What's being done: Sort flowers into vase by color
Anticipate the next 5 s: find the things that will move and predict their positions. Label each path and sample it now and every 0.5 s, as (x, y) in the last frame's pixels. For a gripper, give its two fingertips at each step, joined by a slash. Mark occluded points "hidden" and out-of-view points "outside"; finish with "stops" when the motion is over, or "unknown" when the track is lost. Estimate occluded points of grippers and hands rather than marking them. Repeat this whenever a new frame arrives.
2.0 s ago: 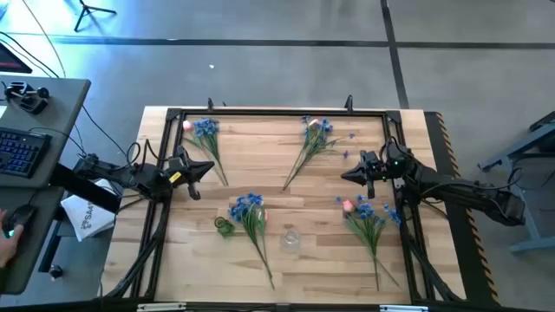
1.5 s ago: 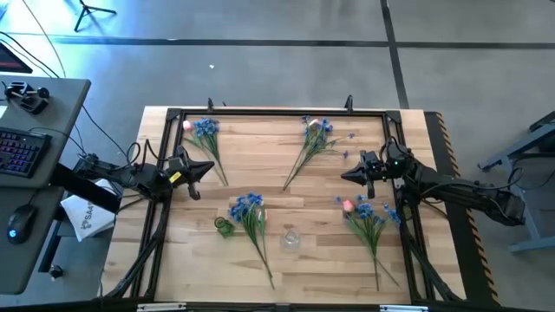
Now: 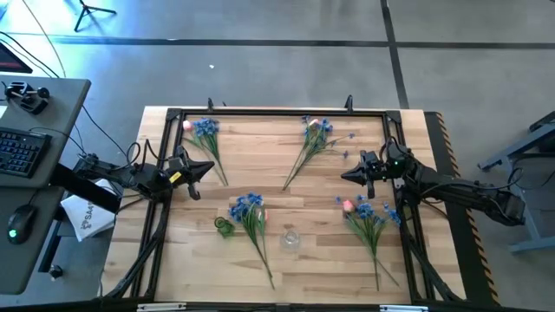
loose blue flower spray: (315, 146) (315, 146) (315, 146) (315, 146) (315, 146) (313, 145) (319, 146) (318, 147) (315, 142) (312, 136) (330, 183)
slender pink tulip: (303, 151) (303, 151) (303, 151) (303, 151) (303, 151) (301, 151) (299, 153) (298, 154) (293, 157) (287, 159) (287, 159)
robot's right gripper: (341, 176)/(341, 176) (347, 158)/(347, 158) (339, 147)/(339, 147) (314, 160)/(316, 158) (298, 169)/(310, 165) (303, 161)/(311, 159) (329, 165)/(332, 163) (321, 167)/(332, 162) (328, 163)/(328, 163) (311, 159)/(311, 159) (317, 203)/(317, 203)

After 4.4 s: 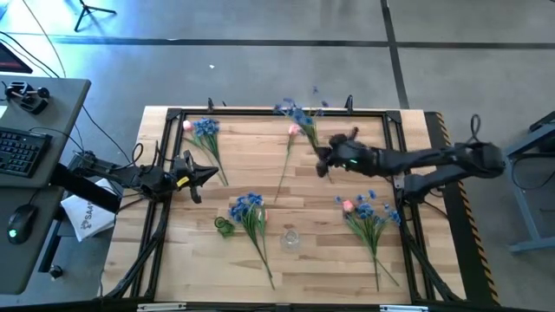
loose blue flower spray: (307, 127) (334, 176) (317, 213) (291, 212) (282, 218) (283, 225) stops
compact blue flower bunch: (209, 143) (209, 143) (209, 143) (209, 143) (209, 143) (209, 143) (209, 143) (209, 143) (209, 143) (209, 143) (224, 144)
robot's left gripper: (218, 169)/(218, 169) (218, 167)/(218, 167) (217, 165)/(217, 165) (218, 168)/(218, 168) (217, 167)/(217, 167) (214, 161)/(214, 161) (207, 155)/(207, 155) (195, 155)/(196, 156) (192, 145)/(201, 147) (196, 147)/(202, 148) (196, 152)/(196, 152)
robot's right gripper: (314, 151)/(314, 151) (318, 193)/(318, 193) (295, 226)/(295, 226) (287, 230)/(285, 227) (290, 235)/(286, 222) (312, 228)/(312, 215) (324, 211)/(327, 202) stops

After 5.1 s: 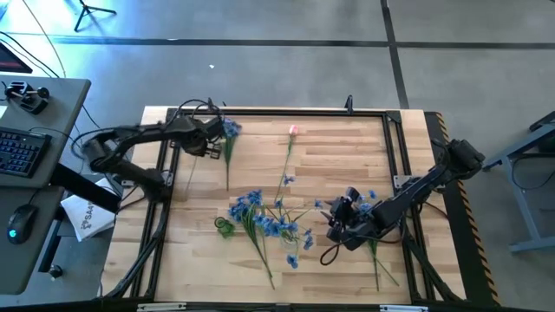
pink tulip with leaf: (197, 153) (224, 154) (213, 198) (206, 198) (206, 197) (219, 207) (229, 215) (228, 213) (230, 208) stops
robot's left gripper: (197, 150)/(198, 150) (222, 157)/(222, 157) (214, 201)/(214, 201) (207, 201)/(207, 201) (207, 200)/(207, 200) (212, 199)/(212, 200) (214, 205)/(216, 214) (211, 186)/(213, 192) (209, 161)/(214, 165) (207, 159)/(211, 162) (214, 159)/(218, 162)
robot's right gripper: (321, 212)/(325, 203) (319, 208)/(324, 200) (310, 212)/(315, 203) (307, 213)/(311, 203) (304, 212)/(308, 202) (304, 212)/(308, 202) (305, 212)/(308, 202) (307, 214)/(310, 204) (306, 207)/(310, 198) (306, 197)/(313, 190) (308, 194)/(316, 185)

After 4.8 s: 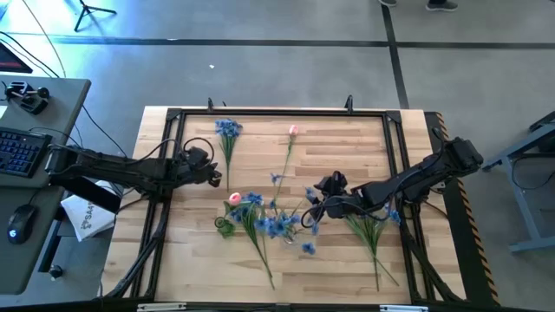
compact blue flower bunch: (228, 144) (228, 144) (228, 144) (235, 143) (251, 137) (268, 130) (273, 124) (287, 115) (294, 116) (308, 128) (349, 176)
robot's left gripper: (212, 160)/(217, 163) (217, 154)/(222, 157) (220, 155)/(229, 160) (226, 156)/(231, 159) (234, 152)/(234, 152) (251, 145)/(251, 145) (255, 135)/(255, 135) (272, 128)/(272, 128) (275, 129)/(275, 130) (266, 134)/(267, 135) (235, 150)/(235, 151)
robot's right gripper: (306, 195)/(314, 186) (309, 193)/(317, 184) (307, 197)/(315, 188) (310, 197)/(317, 188) (303, 196)/(309, 185) (288, 167)/(292, 155) (288, 147)/(289, 134) (282, 135)/(283, 121) (275, 129)/(274, 123) (293, 122)/(293, 122) (342, 179)/(342, 179)

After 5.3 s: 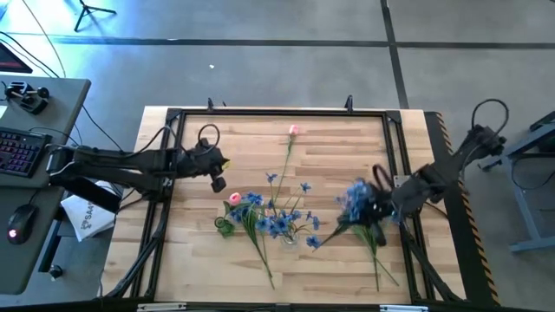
compact blue flower bunch: (350, 209) (323, 209) (297, 206) (293, 203) (293, 213) (298, 216) (303, 218) (308, 220) stops
pink tulip with leaf: (366, 238) (366, 238) (366, 238) (366, 238) (366, 238) (366, 238) (366, 238) (366, 238) (366, 238) (365, 238) (352, 226)
robot's right gripper: (337, 220)/(337, 220) (312, 216)/(312, 216) (292, 218)/(292, 216) (296, 220)/(296, 205) (292, 218)/(292, 211) (299, 224)/(297, 206) (317, 212)/(317, 196) (357, 212)/(363, 203) (353, 239)/(361, 233) (357, 237)/(363, 233) (355, 236)/(355, 236)

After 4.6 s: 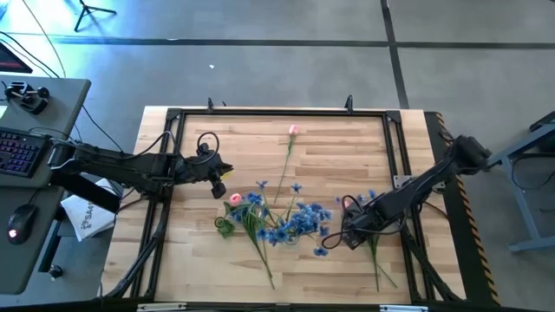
pink tulip with leaf: (364, 238) (349, 223) (333, 204) (310, 164) (284, 132) (263, 135) (250, 144) (213, 166) (195, 202) (208, 194) (218, 189)
loose blue flower spray: (370, 230) (364, 223) (357, 216) (350, 210) (343, 205) stops
robot's left gripper: (232, 166)/(233, 168) (232, 166)/(233, 168) (239, 163)/(239, 165) (248, 153)/(249, 154) (256, 139)/(258, 148) (260, 140)/(262, 150) (258, 150)/(258, 151) (217, 176)/(217, 176) (205, 210)/(205, 210) (216, 204)/(216, 204) (222, 201)/(222, 201)
robot's right gripper: (356, 238)/(360, 235) (351, 237)/(351, 237) (331, 193)/(331, 193) (312, 151)/(312, 150) (279, 140)/(279, 140) (256, 144)/(256, 144) (257, 150)/(257, 147) (278, 165)/(280, 157) (314, 176)/(316, 171) stops

